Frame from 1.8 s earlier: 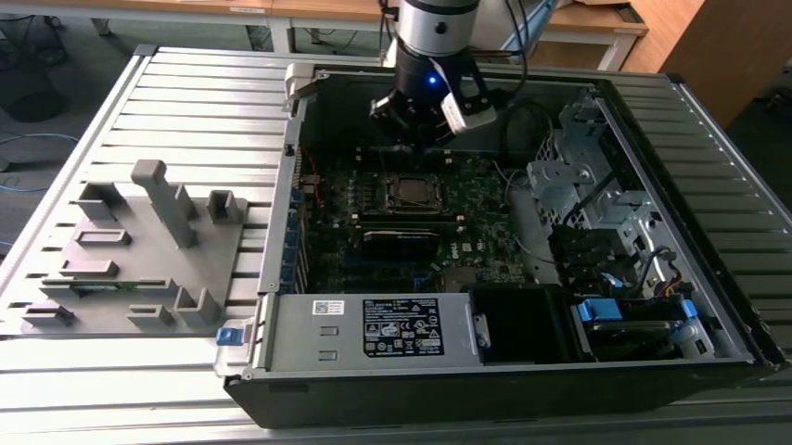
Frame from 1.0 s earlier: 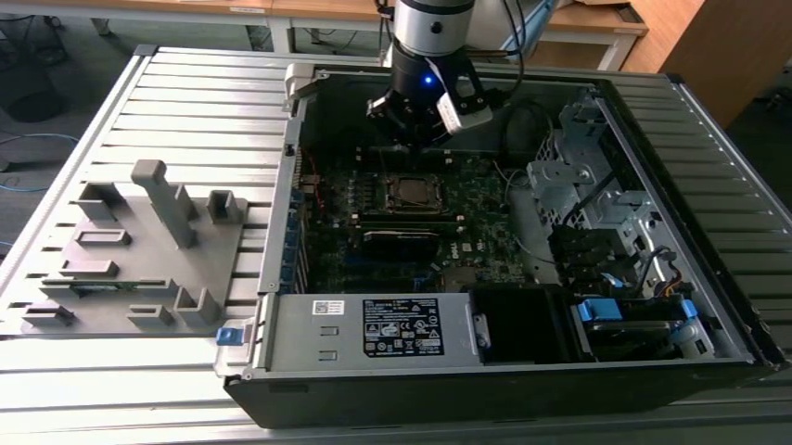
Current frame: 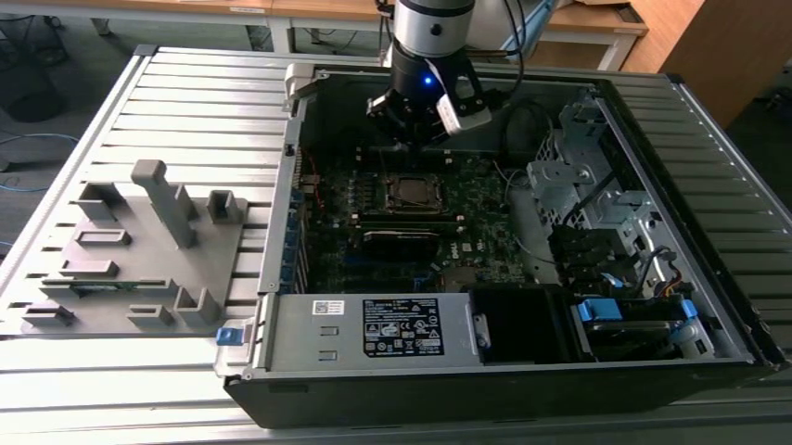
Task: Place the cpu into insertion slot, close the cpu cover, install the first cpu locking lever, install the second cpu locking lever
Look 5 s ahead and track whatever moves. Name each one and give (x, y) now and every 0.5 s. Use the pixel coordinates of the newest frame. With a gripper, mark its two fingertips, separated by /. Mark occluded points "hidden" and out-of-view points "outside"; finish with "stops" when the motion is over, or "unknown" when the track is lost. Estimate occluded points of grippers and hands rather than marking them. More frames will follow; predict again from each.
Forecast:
gripper: (415, 162)/(414, 162) (414, 161)/(414, 161) (414, 161)/(414, 161) (413, 161)/(413, 161) (412, 161)/(412, 161) (412, 161)/(412, 161) (412, 161)/(411, 161) (408, 161)/(407, 161) (406, 161)/(405, 161) (404, 159)/(404, 159) (401, 153)/(401, 153)

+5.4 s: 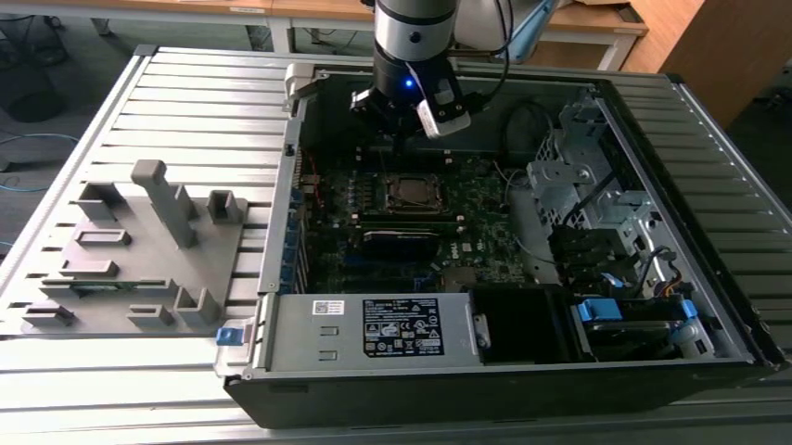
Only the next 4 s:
gripper: (400, 152)/(400, 152) (400, 152)/(400, 152) (400, 152)/(400, 152) (397, 152)/(397, 152) (393, 152)/(393, 152) (392, 152)/(392, 152) (387, 152)/(386, 152) (381, 153)/(380, 153) (376, 153)/(375, 153)

